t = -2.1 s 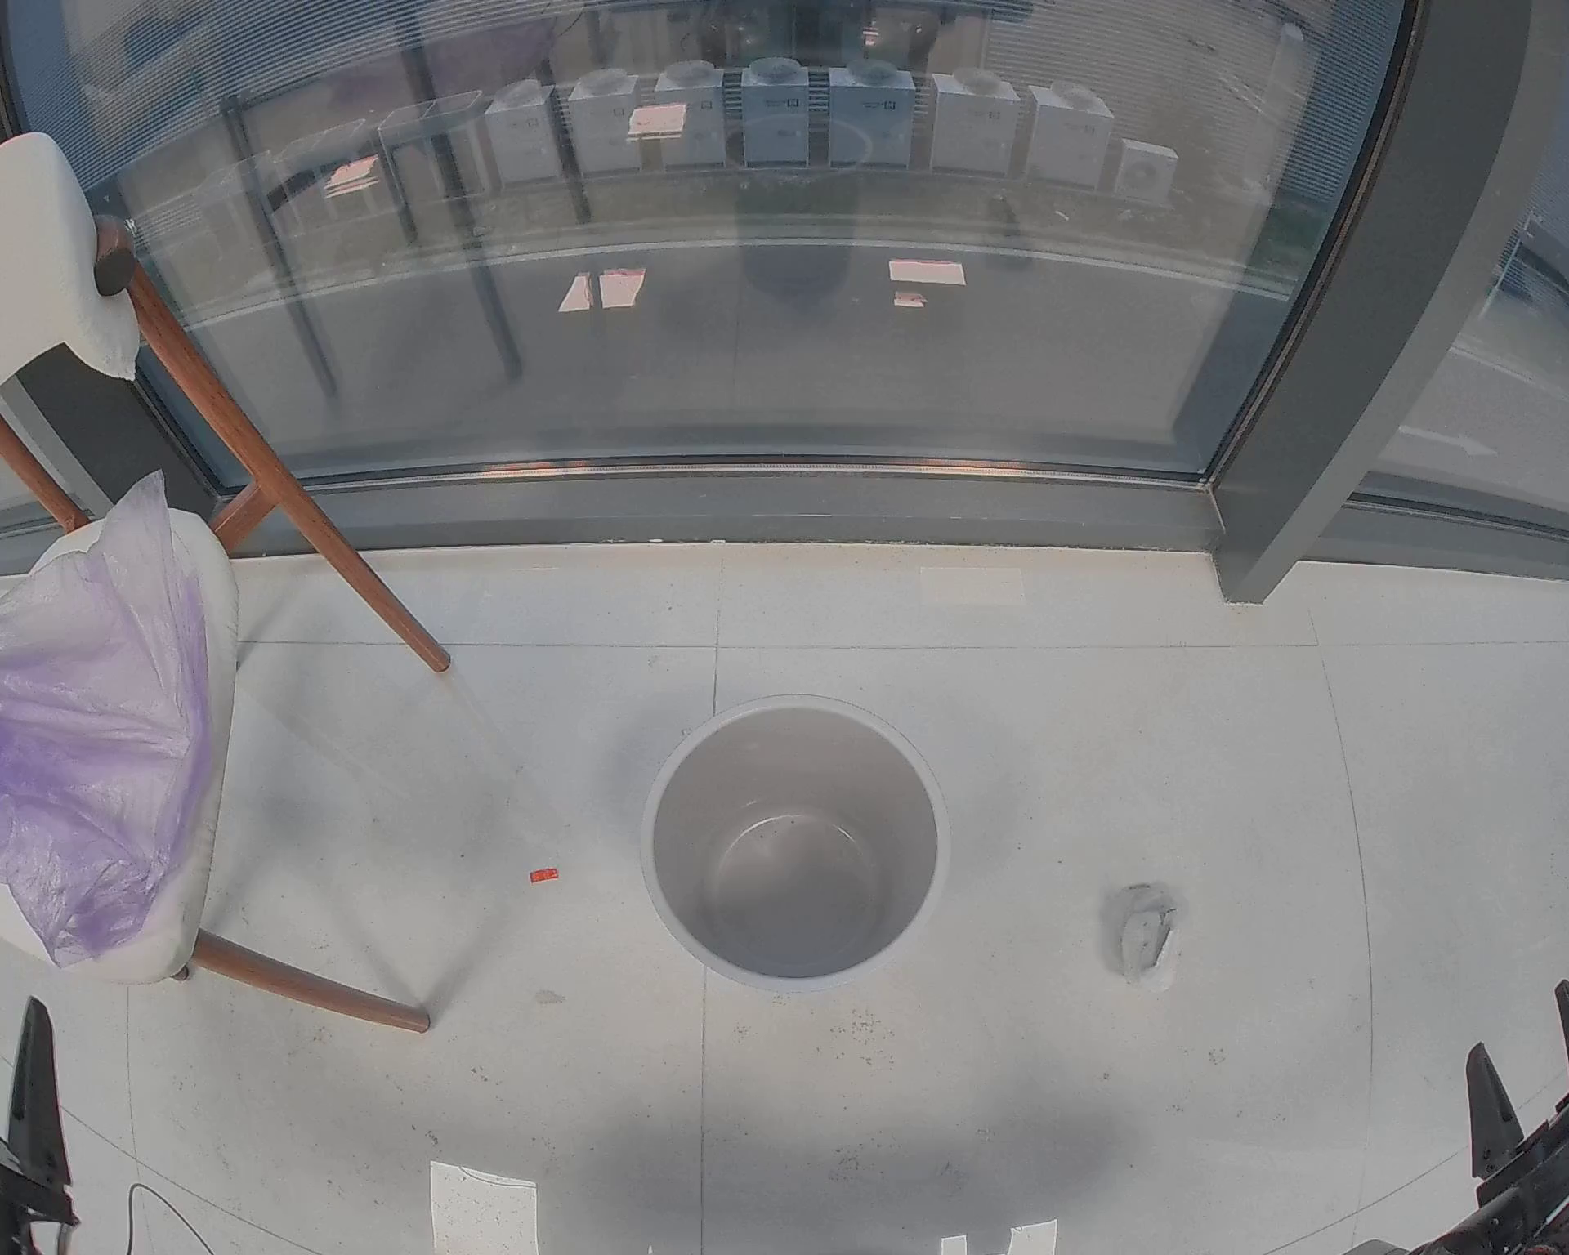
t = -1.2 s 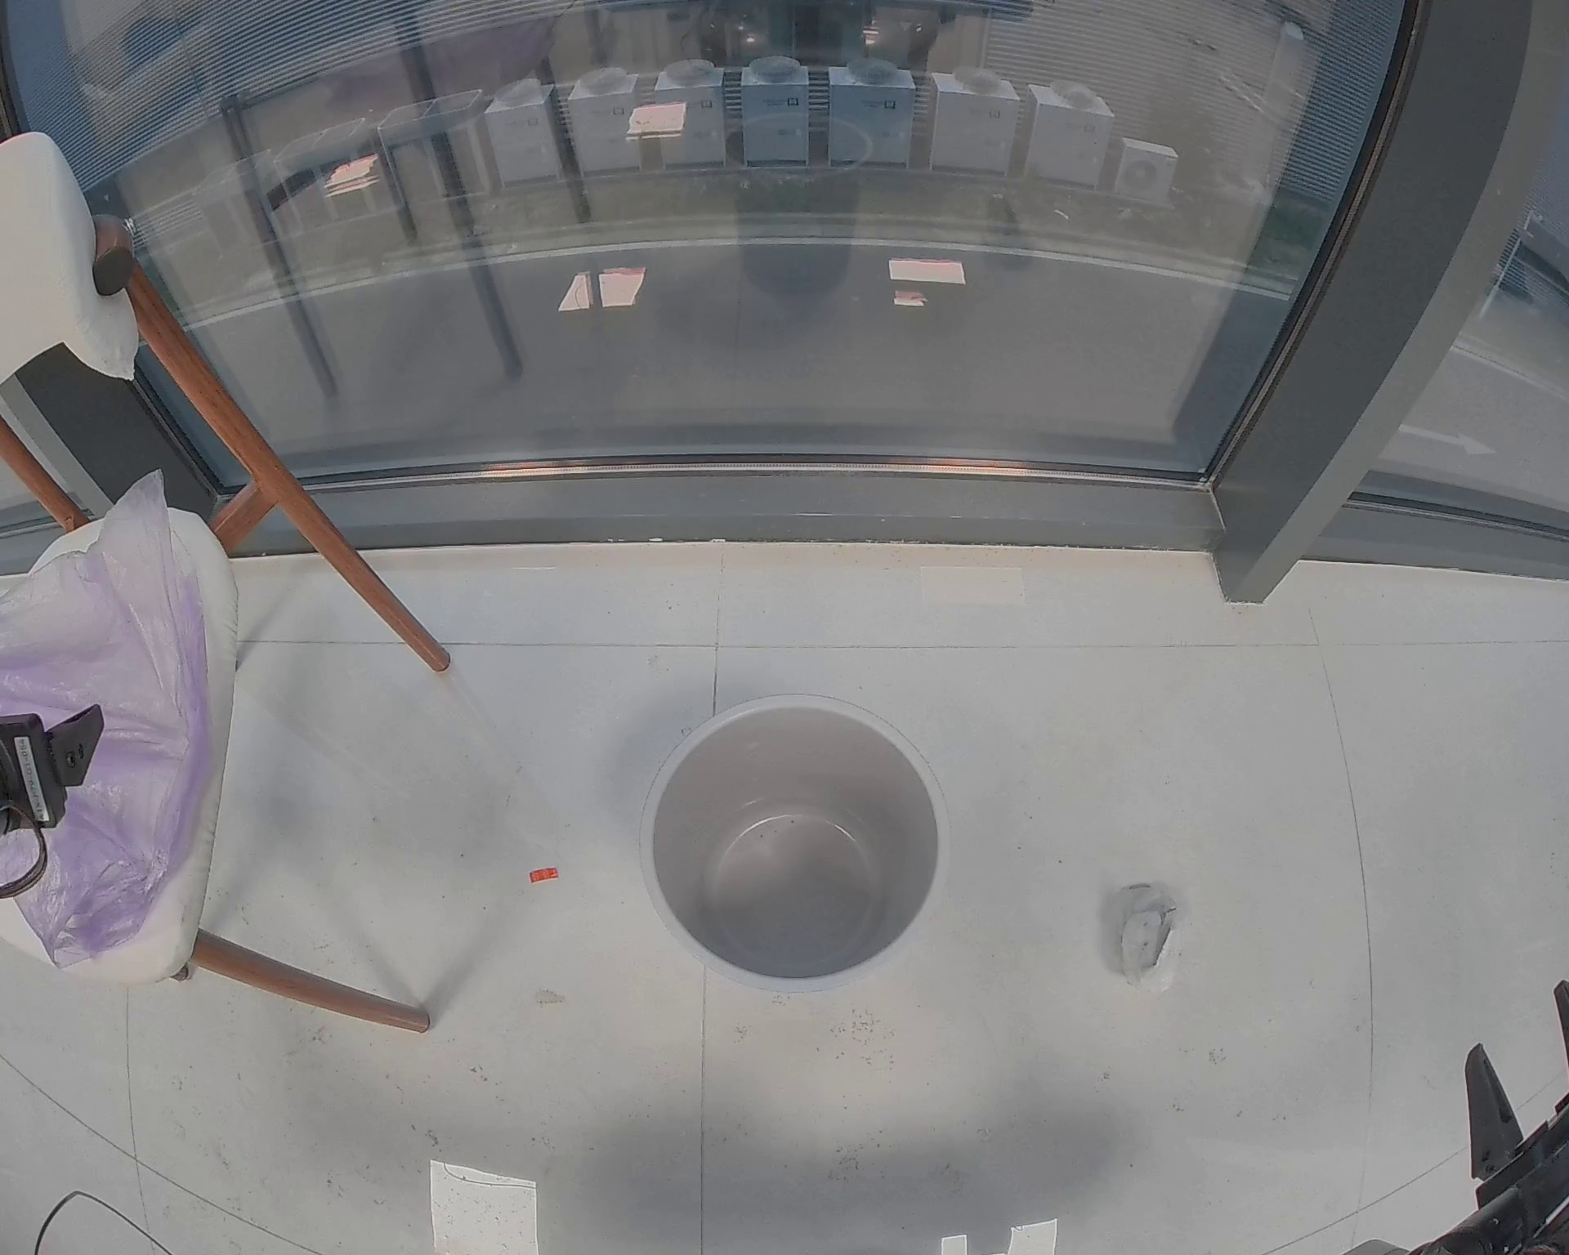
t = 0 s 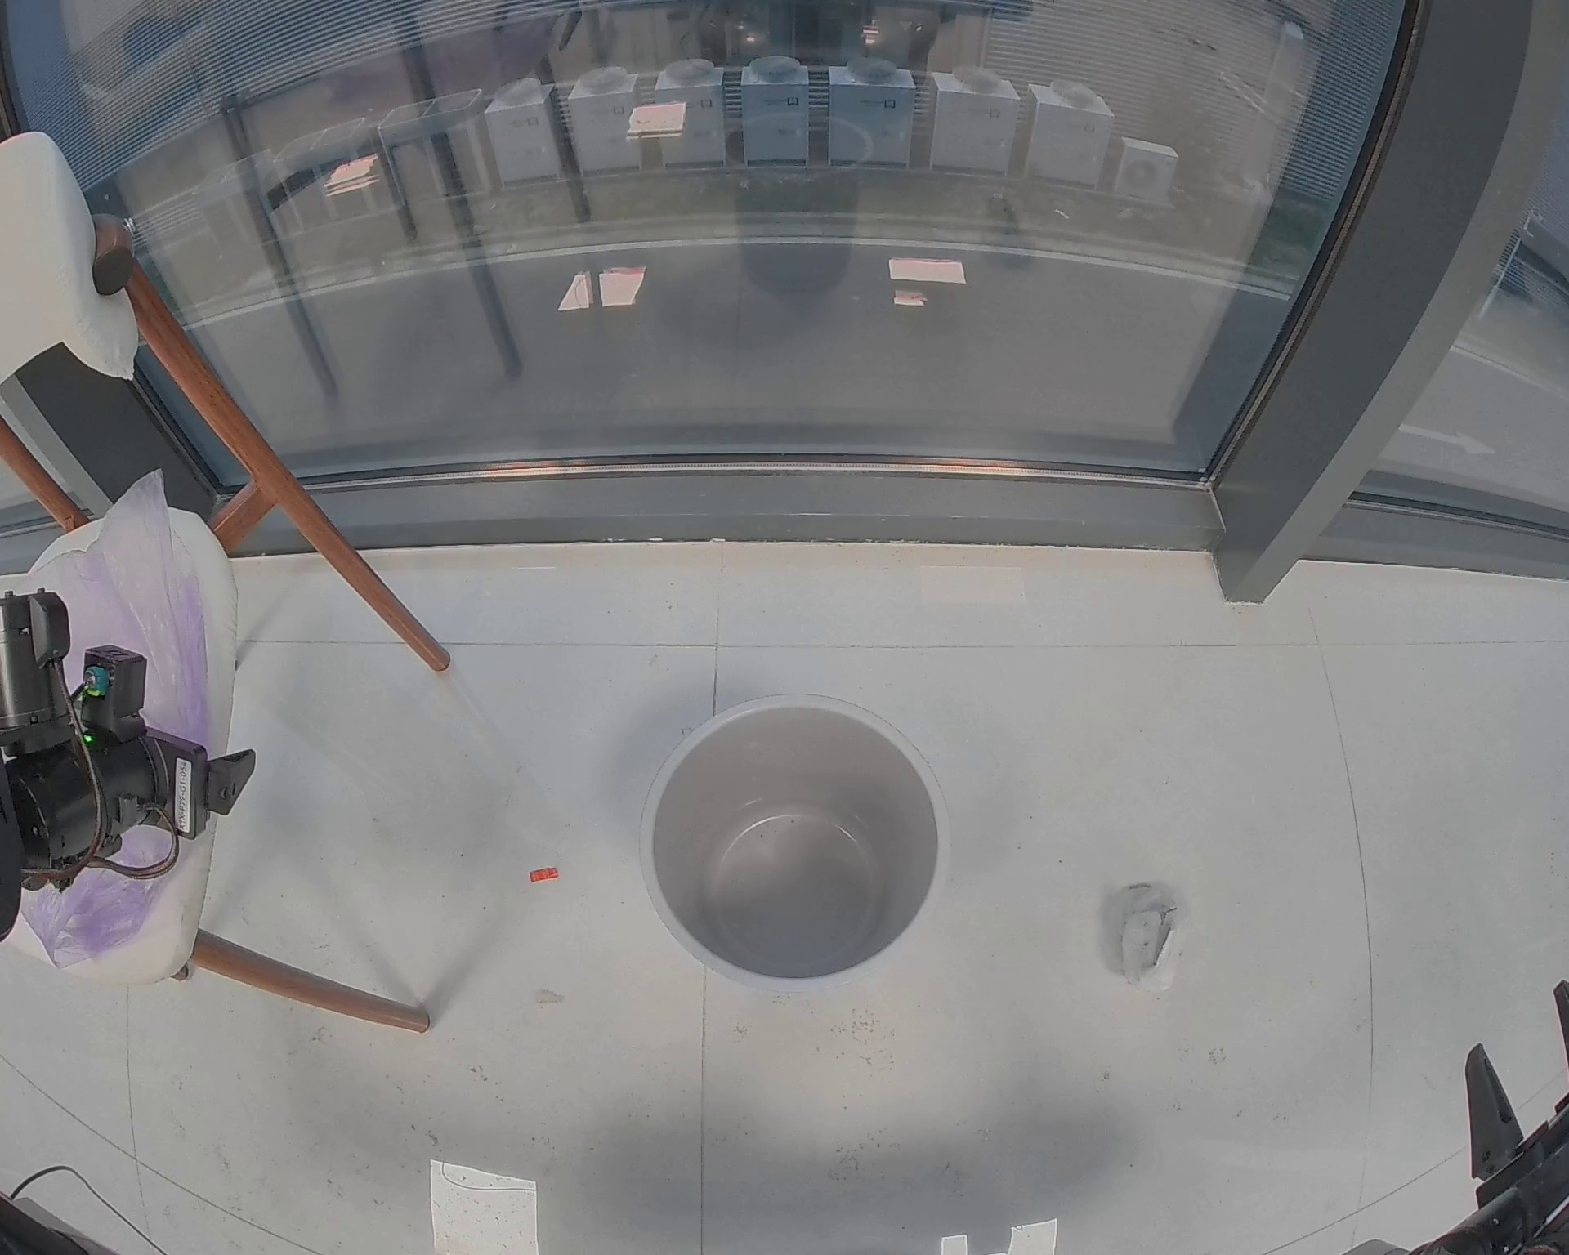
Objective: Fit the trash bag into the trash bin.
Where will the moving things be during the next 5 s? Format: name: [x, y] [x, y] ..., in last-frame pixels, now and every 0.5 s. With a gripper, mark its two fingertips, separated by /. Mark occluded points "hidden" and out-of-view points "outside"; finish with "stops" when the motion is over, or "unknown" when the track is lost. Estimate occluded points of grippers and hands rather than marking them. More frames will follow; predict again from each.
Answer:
purple plastic trash bag: [96, 726] [108, 719] [112, 700] [103, 662] [382, 520] [549, 616] [715, 712] [847, 784] [807, 803] [772, 812] [764, 804]
robot's left gripper: [139, 724]/[247, 758] [171, 742]/[212, 756] [150, 721]/[156, 723] [138, 638]/[144, 638] [412, 565]/[417, 568] [774, 653]/[782, 657] [733, 733]/[740, 735] [775, 748]/[781, 749] [711, 828]/[718, 827] [688, 804]/[695, 804] [680, 789]/[687, 790]
robot's right gripper: [1477, 1048]/[1557, 993] [1477, 1048]/[1557, 993] [1478, 1048]/[1558, 993] [1477, 1048]/[1557, 993] [1477, 1047]/[1557, 993] [1478, 1047]/[1557, 993] [1478, 1047]/[1557, 993] [1477, 1048]/[1556, 994] [1497, 1029]/outside [1522, 838]/[1547, 811] [1220, 708]/[1254, 796]

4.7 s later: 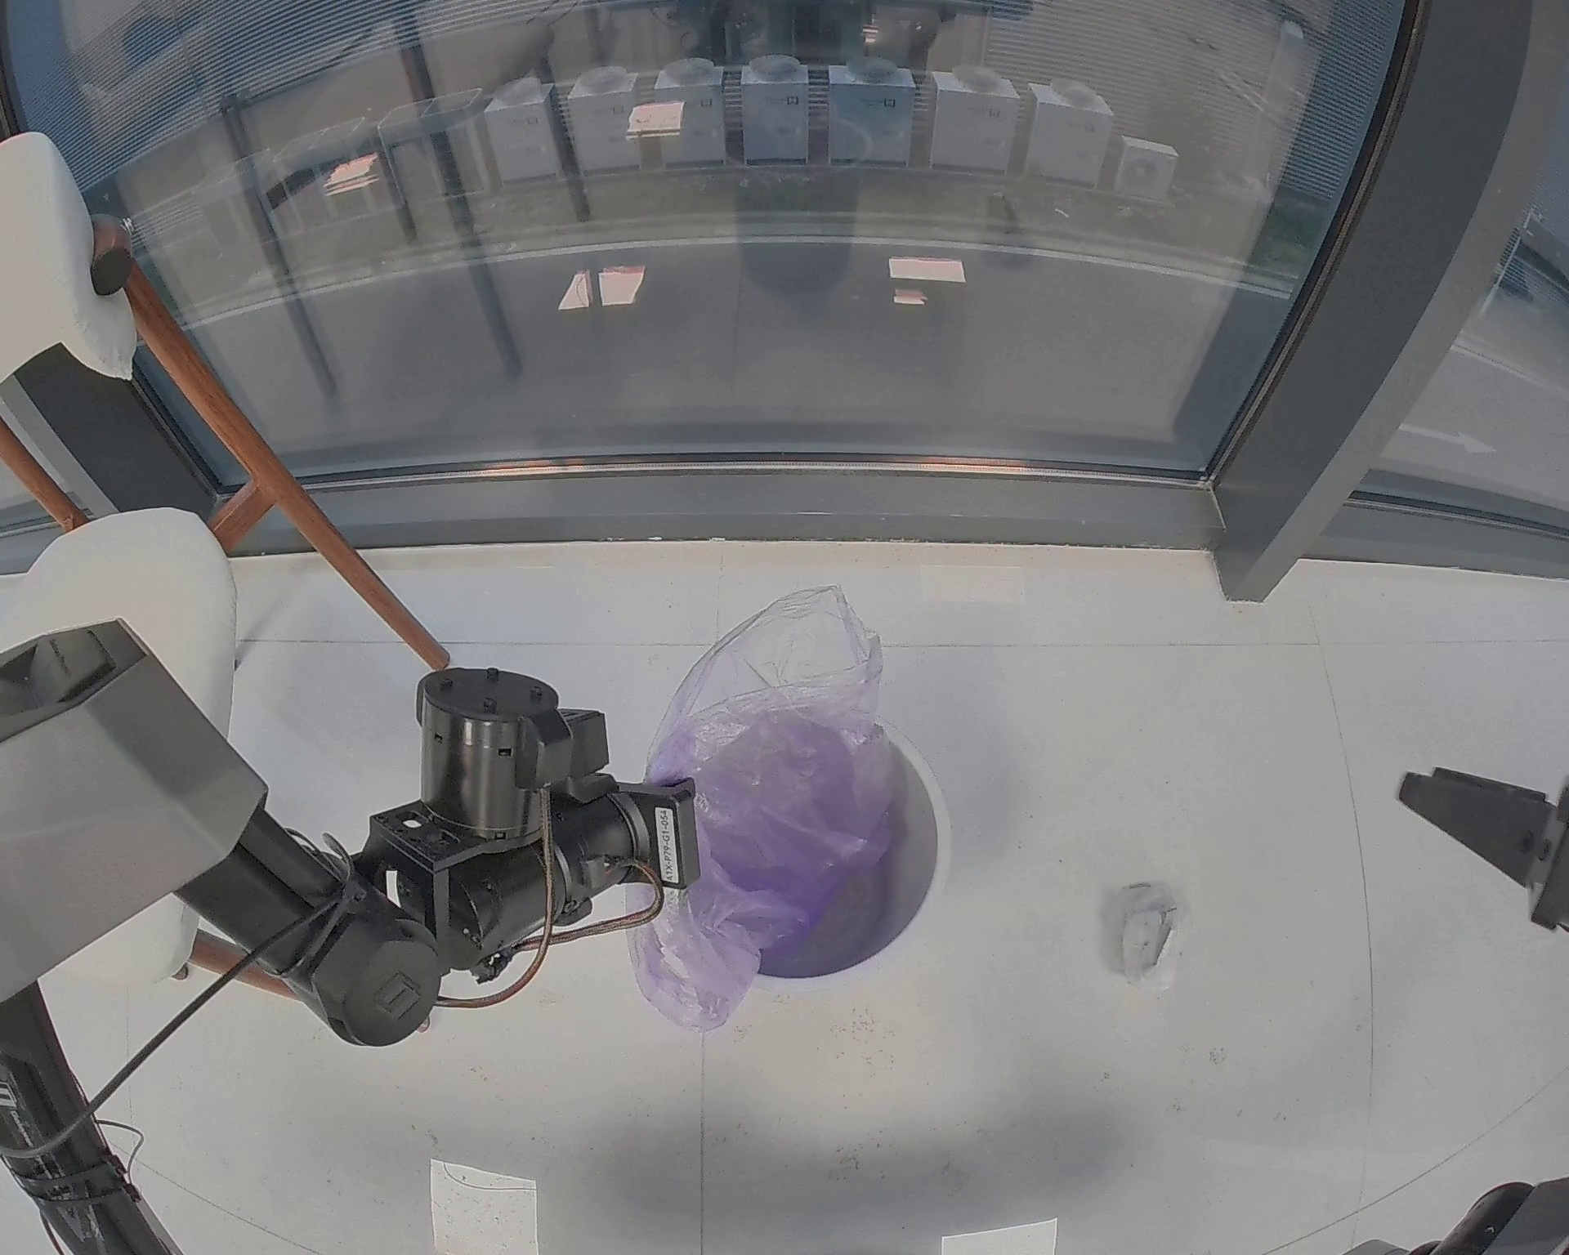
purple plastic trash bag: [765, 804] [763, 804] [762, 804] [761, 802] [760, 802] [758, 792] [771, 813] [782, 801] [792, 779] [816, 868] [811, 914]
robot's left gripper: [682, 789]/[688, 790] [684, 791]/[691, 793] [683, 795]/[690, 796] [685, 805]/[693, 806] [686, 807]/[693, 808] [637, 771]/[757, 792] [592, 756]/[725, 755] [587, 848]/[694, 856] [665, 787]/[671, 787] [634, 860]/[640, 860] [613, 876]/[619, 876]
robot's right gripper: [1414, 790]/[1446, 784] [1017, 629]/[1086, 775] [741, 699]/[860, 797] [733, 676]/[841, 766] [785, 740]/[790, 743] [795, 737]/[800, 740] [851, 799]/[857, 801] [865, 783]/[871, 785] [924, 760]/[929, 761] [985, 865]/[989, 864] [994, 922]/[998, 921]

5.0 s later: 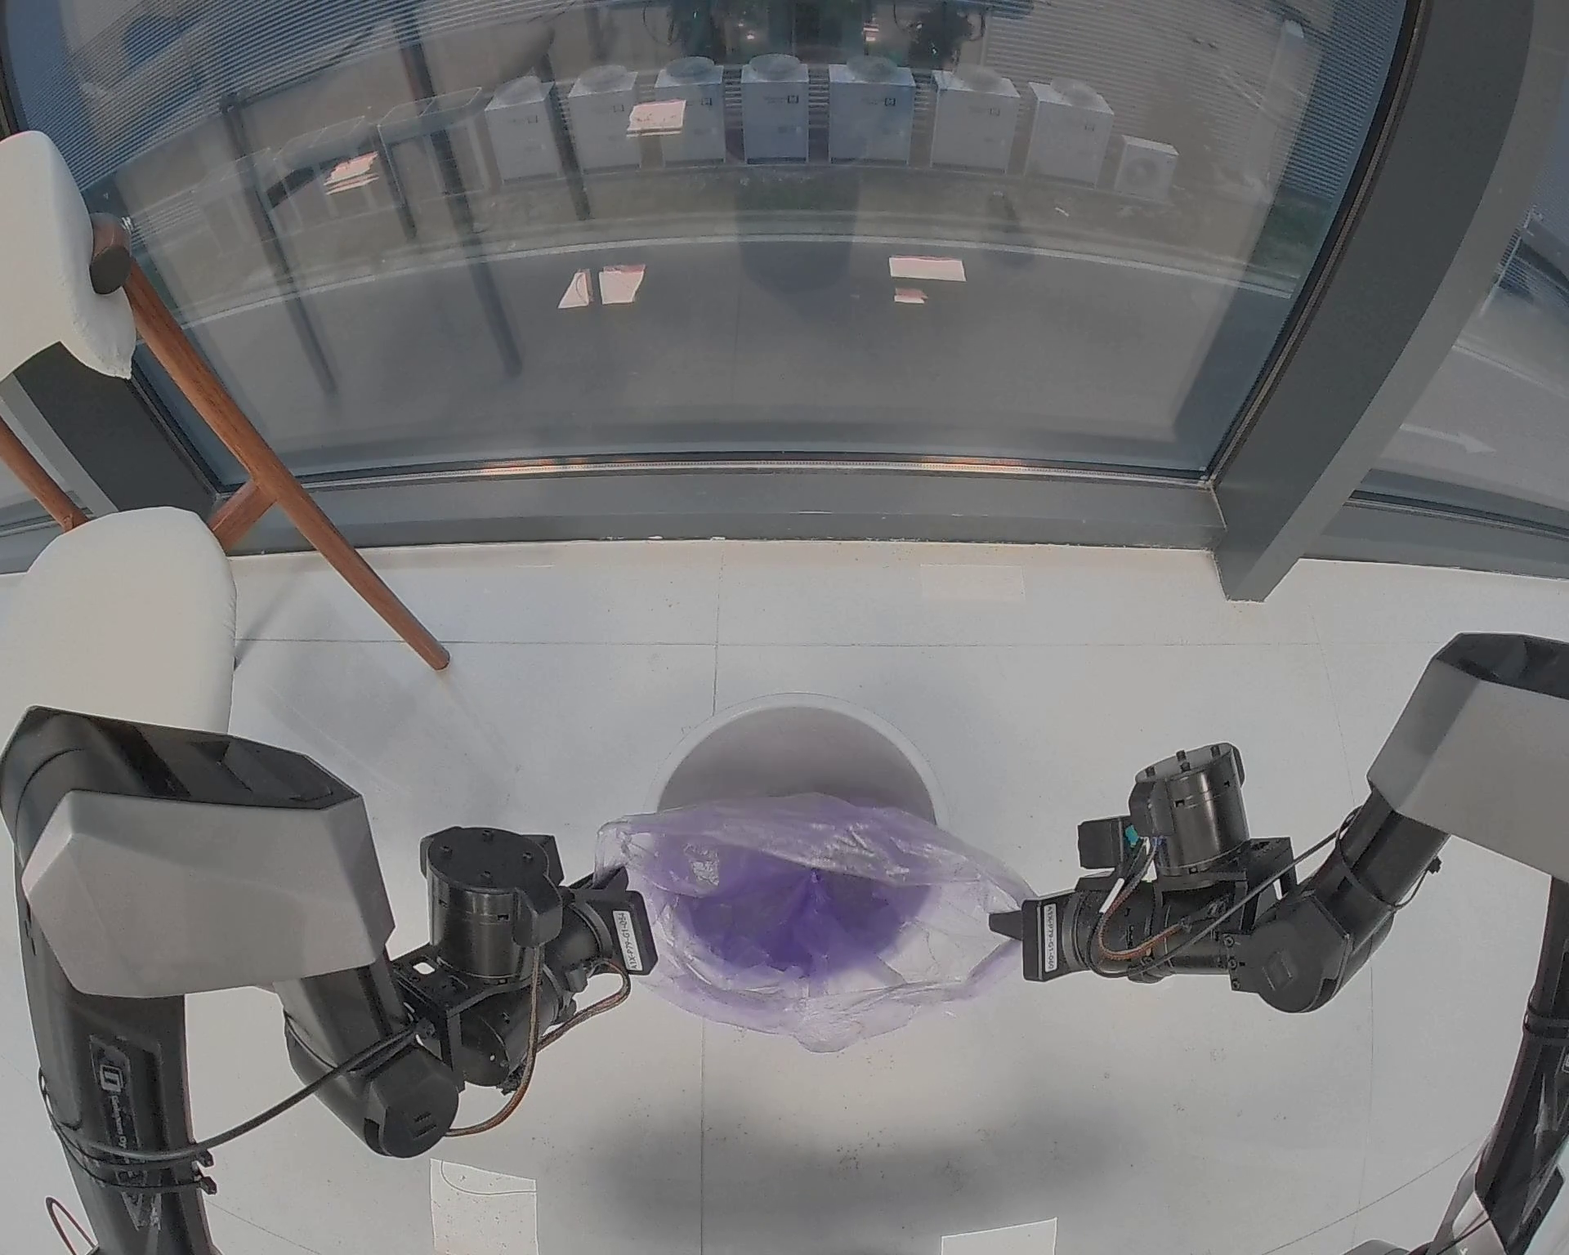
purple plastic trash bag: [811, 914] [805, 868] [797, 819] [792, 753] [790, 738] [792, 777] [796, 813] [800, 825] [807, 821] [810, 825] [808, 812]
robot's left gripper: [613, 876]/[619, 876] [618, 780]/[624, 780] [624, 701]/[630, 700] [617, 674]/[623, 672] [624, 658]/[630, 656] [635, 667]/[641, 665] [634, 658]/[640, 656] [627, 654]/[633, 653] [603, 647]/[664, 626] [544, 739]/[658, 703] [487, 691]/[598, 655]
robot's right gripper: [994, 922]/[998, 921] [996, 826]/[1000, 825] [974, 733]/[978, 734] [973, 657]/[977, 659] [985, 640]/[988, 642] [937, 727]/[941, 730] [932, 679]/[1023, 747] [920, 837]/[1027, 889] [886, 717]/[993, 790] [844, 731]/[954, 798] [853, 626]/[944, 696]

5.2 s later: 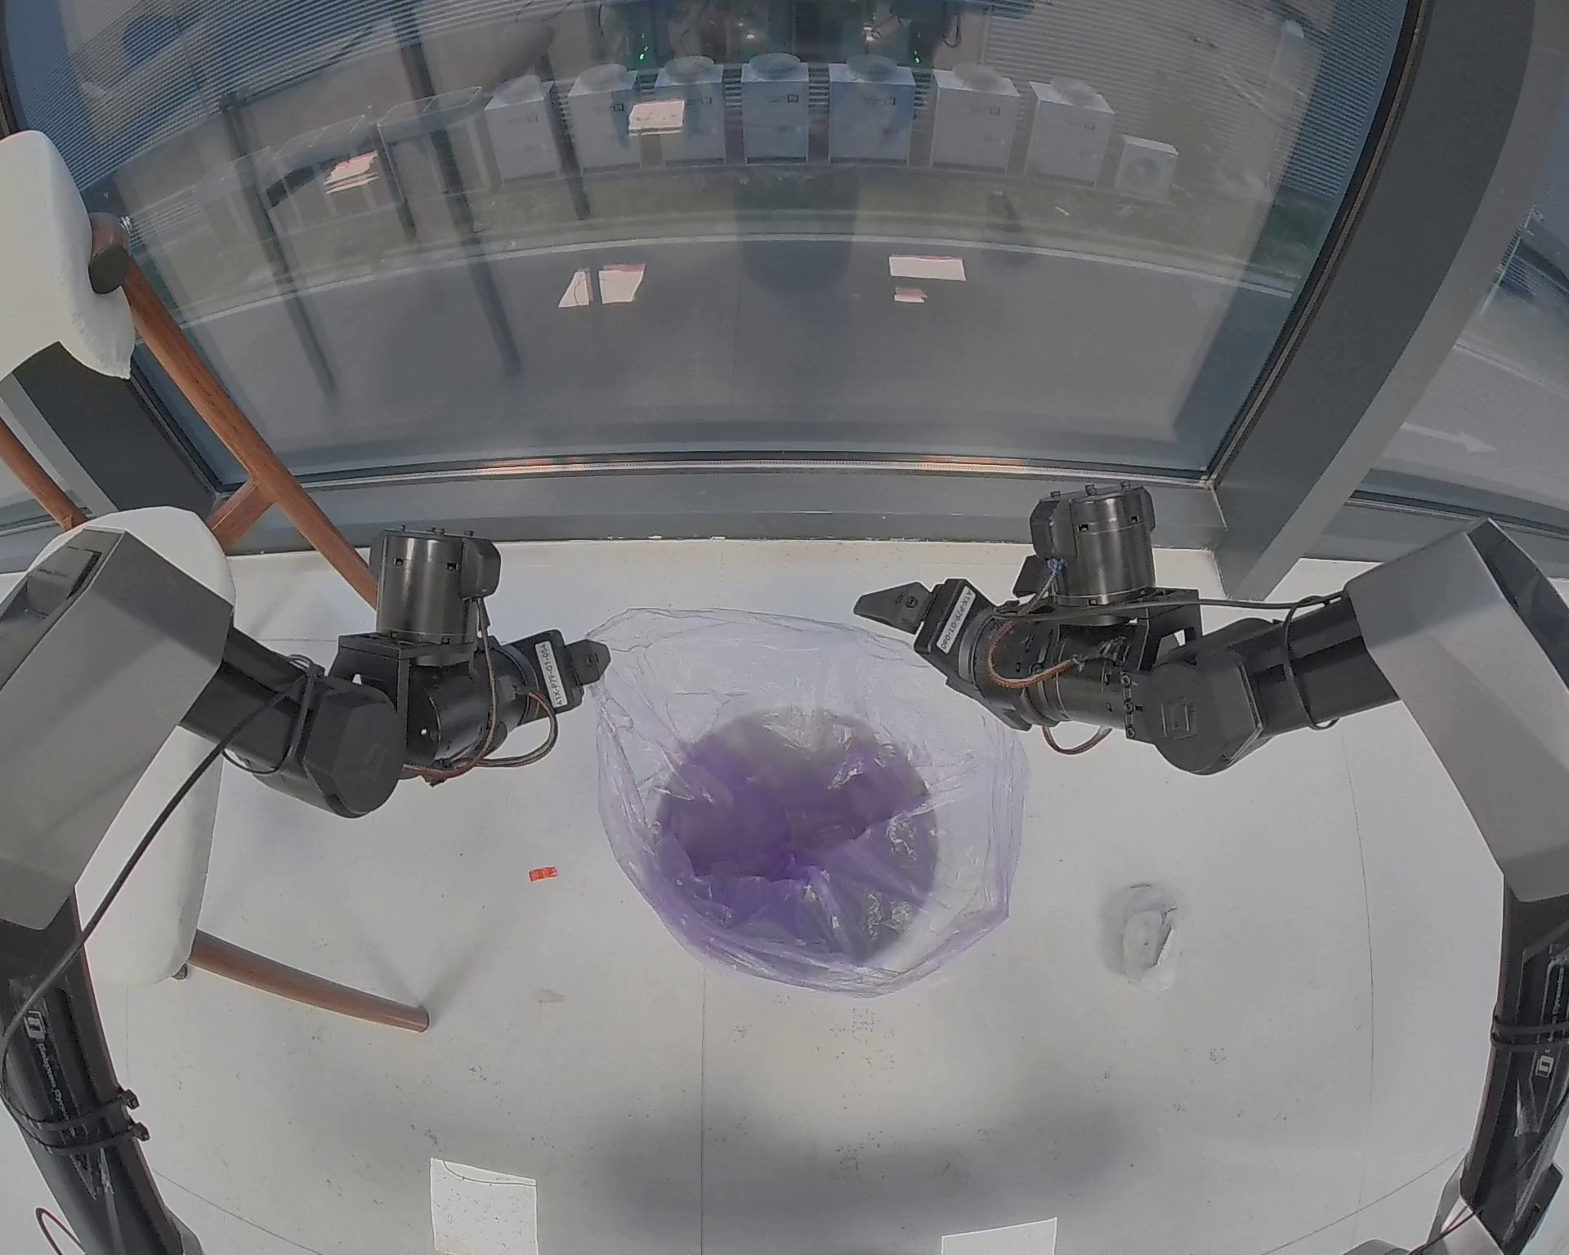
purple plastic trash bag: [807, 799] [808, 801] [809, 802] [808, 802] [807, 802] [807, 802] [807, 802] [809, 808] [808, 826] stops
robot's left gripper: [492, 694]/[601, 659] [511, 678]/[616, 642] [582, 712]/[680, 695] [678, 790]/[790, 734] [641, 935]/[752, 862] [662, 957]/[770, 885] [708, 944]/[811, 870] [745, 955]/[763, 944] [691, 975]/[696, 972] [619, 1002]/[714, 949] [549, 954]/[661, 877]
robot's right gripper: [862, 611]/[950, 680] [855, 623]/[942, 691] [854, 626]/[942, 693] [861, 647]/[951, 718] [887, 711]/[988, 785] [907, 750]/[1011, 821] [907, 740]/[1010, 812] [917, 747]/[1019, 818] [912, 750]/[1013, 819] [919, 765]/[1020, 832] [946, 738]/[1045, 813]

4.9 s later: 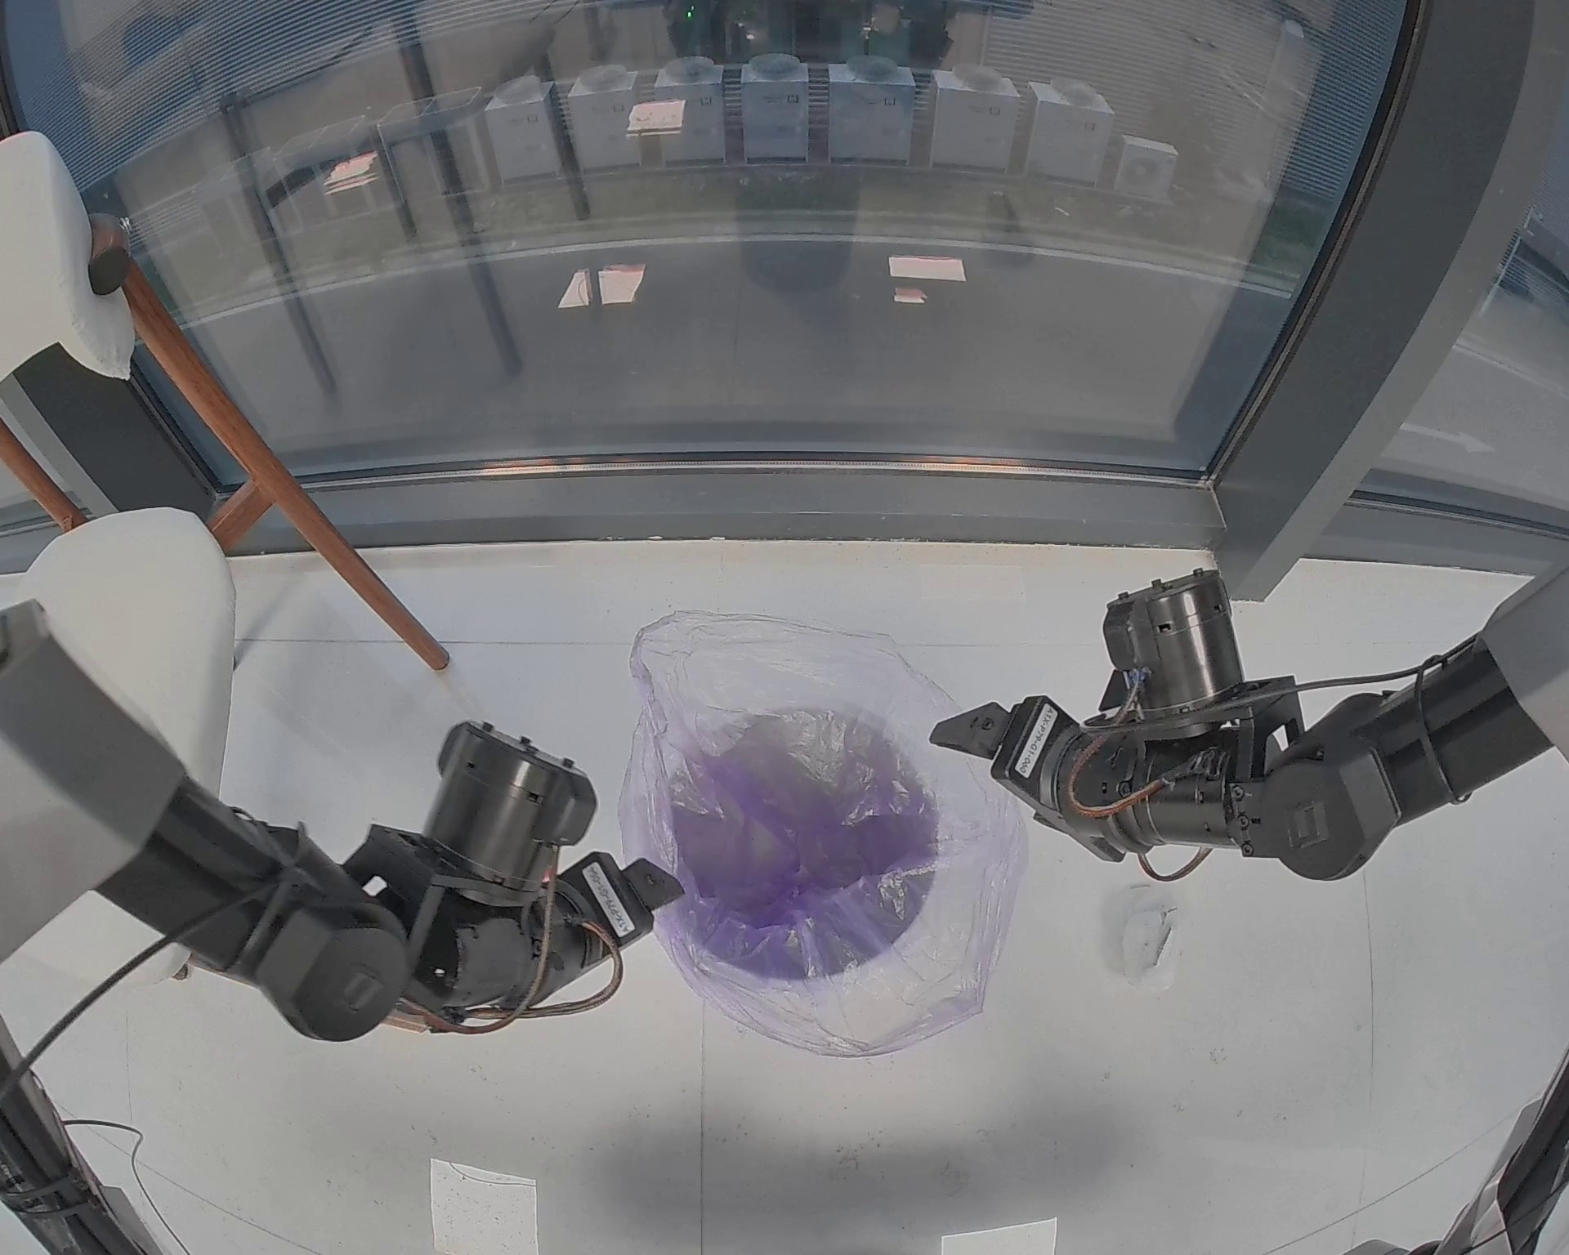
robot's left gripper: [567, 974]/[678, 904] [544, 830]/[655, 725] [671, 814]/[771, 727] [746, 791]/[752, 787] [603, 786]/[607, 782] [599, 835]/[602, 831] [601, 865]/[604, 861] [581, 829]/[584, 824] [722, 979]/[727, 976] [682, 1039]/[687, 1036] [685, 1010]/[690, 1006]
robot's right gripper: [936, 741]/[1035, 814] [953, 753]/[1012, 798] [911, 783]/[917, 787] [948, 771]/[953, 775] [973, 783]/[977, 787] [972, 785]/[976, 788] [976, 779]/[980, 783] [969, 792]/[974, 796] [894, 901]/[900, 904] [859, 973]/[865, 974] [877, 987]/[883, 989]

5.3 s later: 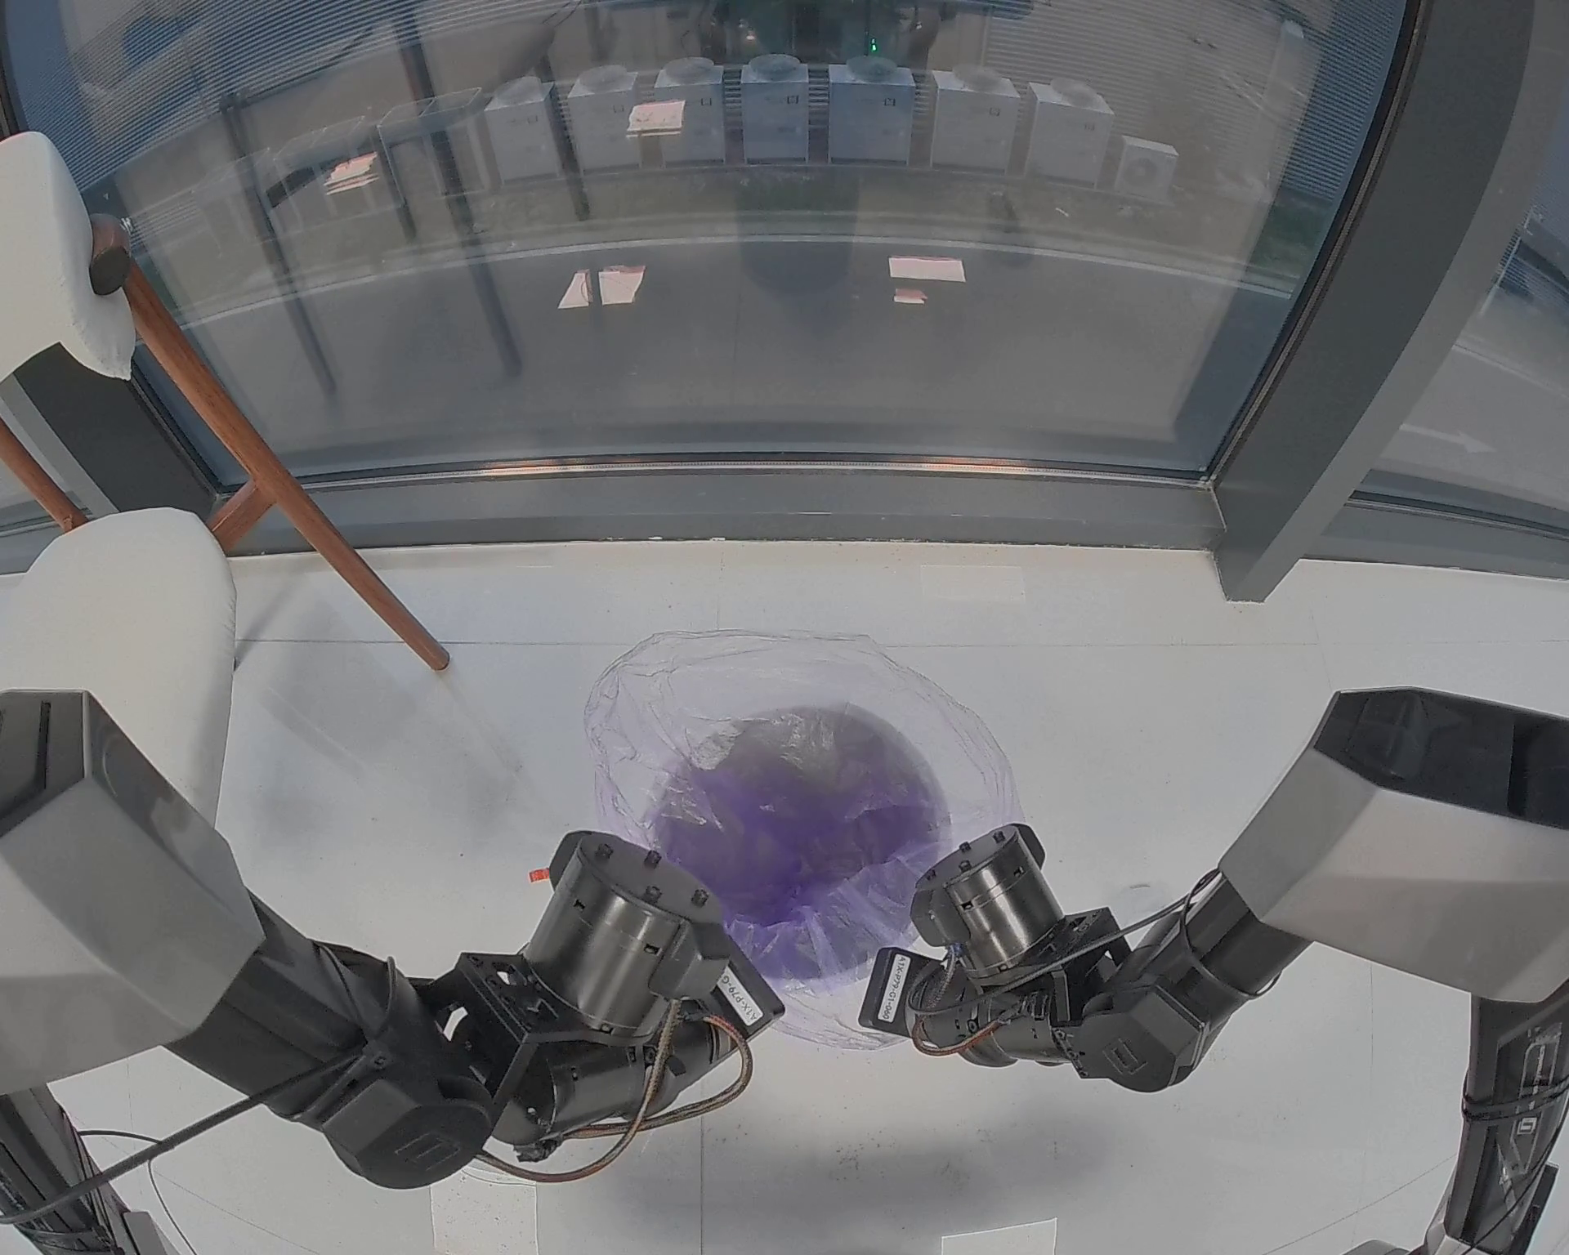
robot's left gripper: [749, 1014]/[754, 1010] [727, 1001]/[732, 998] [735, 951]/[739, 947] [746, 913]/[751, 909] [658, 950]/[662, 946] [610, 948]/[614, 945] [598, 908]/[602, 905] [605, 874]/[608, 870] [556, 874]/[559, 870] [604, 807]/[607, 802] [689, 725]/[692, 720]
robot's right gripper: [876, 1000]/[882, 1002] [875, 1003]/[881, 1005] [873, 1004]/[879, 1006] [877, 1003]/[883, 1005] [891, 999]/[897, 1000] [892, 1003]/[898, 1005] [937, 954]/[942, 956] [936, 923]/[941, 926] [953, 893]/[959, 895] [952, 848]/[957, 852] [909, 762]/[914, 765]

